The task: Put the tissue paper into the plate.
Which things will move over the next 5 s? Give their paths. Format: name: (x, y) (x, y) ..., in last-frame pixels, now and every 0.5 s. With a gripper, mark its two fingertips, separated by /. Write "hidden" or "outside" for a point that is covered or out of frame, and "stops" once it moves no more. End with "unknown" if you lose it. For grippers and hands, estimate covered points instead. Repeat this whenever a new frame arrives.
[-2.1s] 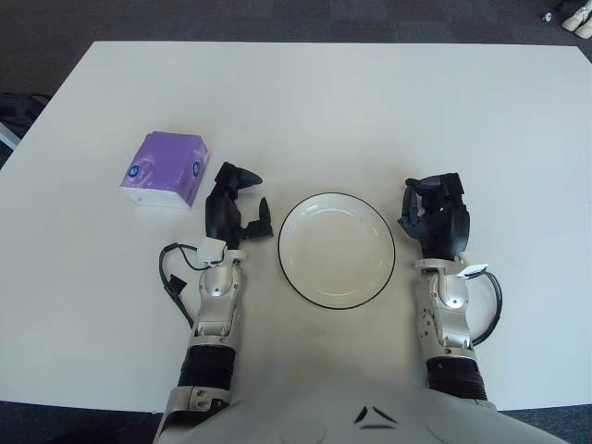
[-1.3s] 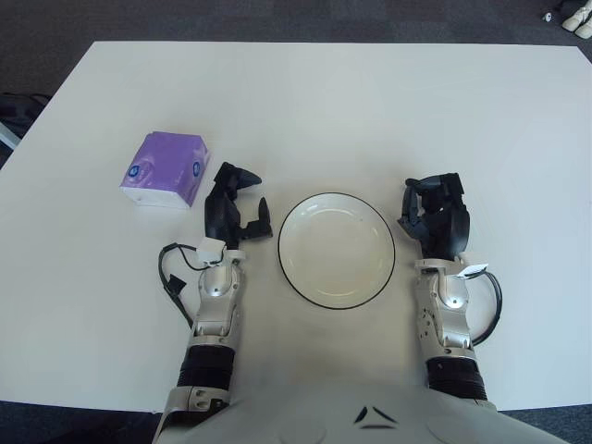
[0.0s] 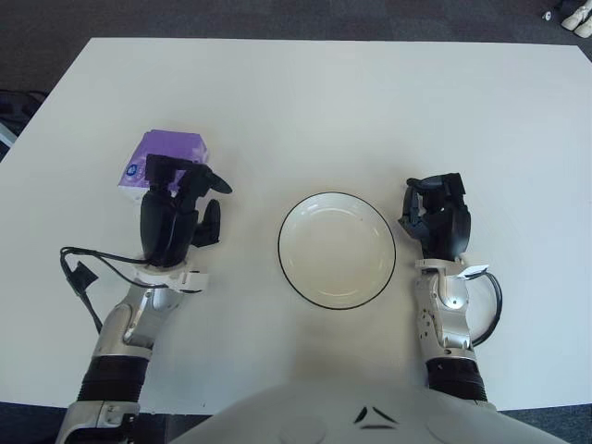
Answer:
left gripper: (215, 201)/(230, 191) (208, 197)/(221, 194) (193, 192)/(200, 187) (191, 191)/(196, 186) (189, 195)/(189, 140) (179, 195)/(182, 113) (179, 194)/(184, 105) (182, 196)/(189, 110) (182, 202)/(199, 121) (181, 209)/(209, 133) (179, 212)/(215, 141)

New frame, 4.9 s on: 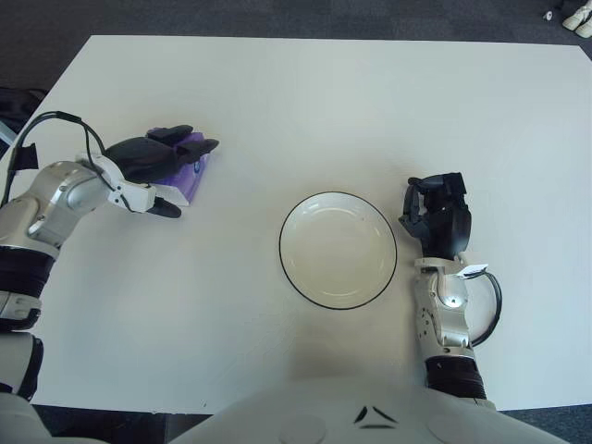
purple tissue pack: (165, 166) (159, 161) (154, 155) (148, 150) (149, 147) (149, 148) (146, 145) (154, 145) (158, 140) (176, 136) (199, 133)
left gripper: (179, 214)/(217, 142) (177, 206)/(208, 135) (174, 198)/(198, 128) (171, 190)/(189, 124) (173, 182)/(187, 133) (174, 179)/(186, 146) (175, 174)/(182, 145) (181, 171)/(180, 142) (181, 156)/(170, 130) (195, 146)/(177, 123) (213, 143)/(193, 121)
right gripper: (412, 187)/(409, 180) (412, 187)/(409, 180) (412, 187)/(410, 180) (413, 189)/(411, 182) (416, 192)/(413, 187) (416, 198)/(413, 192) stops

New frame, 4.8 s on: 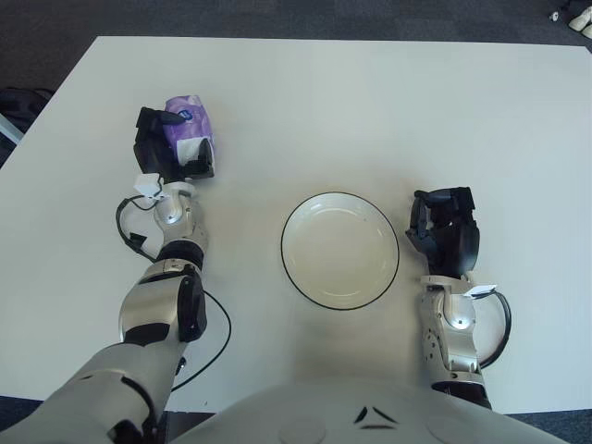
purple tissue pack: (189, 133) (214, 132) (234, 126) (233, 109) (234, 101) (237, 102) (239, 104) (238, 104) (313, 202) (322, 213) (331, 224)
left gripper: (205, 140)/(184, 119) (225, 147)/(206, 123) (241, 153)/(223, 125) (242, 150)/(225, 122) (245, 147)/(230, 120) (247, 148)/(232, 121) (249, 148)/(235, 121) (248, 148)/(235, 122) (279, 235)/(305, 228) (285, 244)/(314, 243) (290, 253)/(322, 259)

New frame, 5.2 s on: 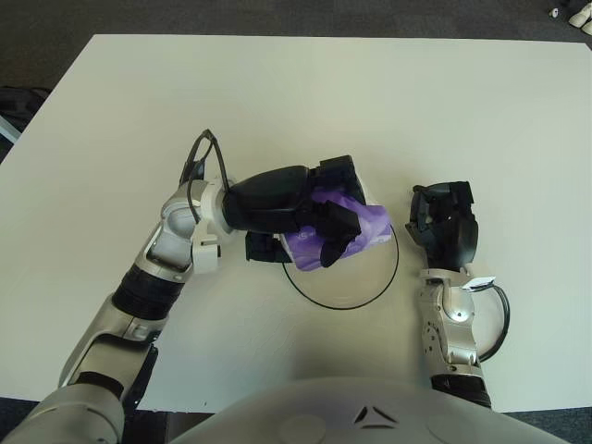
purple tissue pack: (335, 228) (338, 227) (344, 224) (358, 222) (348, 231) stops
left gripper: (292, 257)/(326, 265) (298, 256)/(330, 262) (307, 256)/(335, 255) (325, 261)/(364, 240) (314, 260)/(401, 207) (307, 259)/(401, 195) (306, 240)/(389, 169) (305, 220)/(376, 143) (260, 152)/(295, 108) (244, 119)/(261, 89) (248, 124)/(258, 99)

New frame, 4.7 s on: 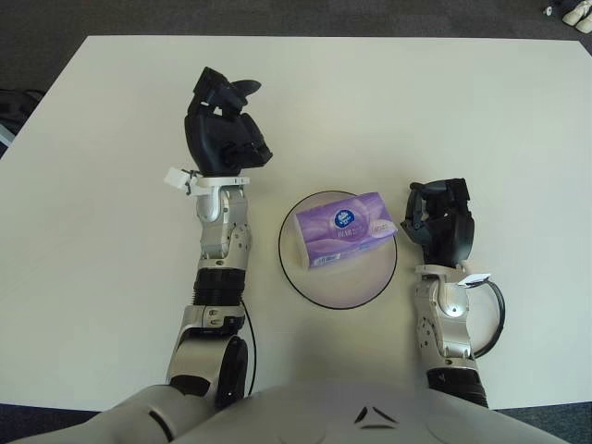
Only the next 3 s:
left gripper: (246, 115)/(260, 85) (249, 130)/(257, 108) (252, 146)/(253, 131) (254, 159)/(251, 151) (253, 165)/(251, 155) (252, 170)/(250, 159) (252, 179)/(249, 163)

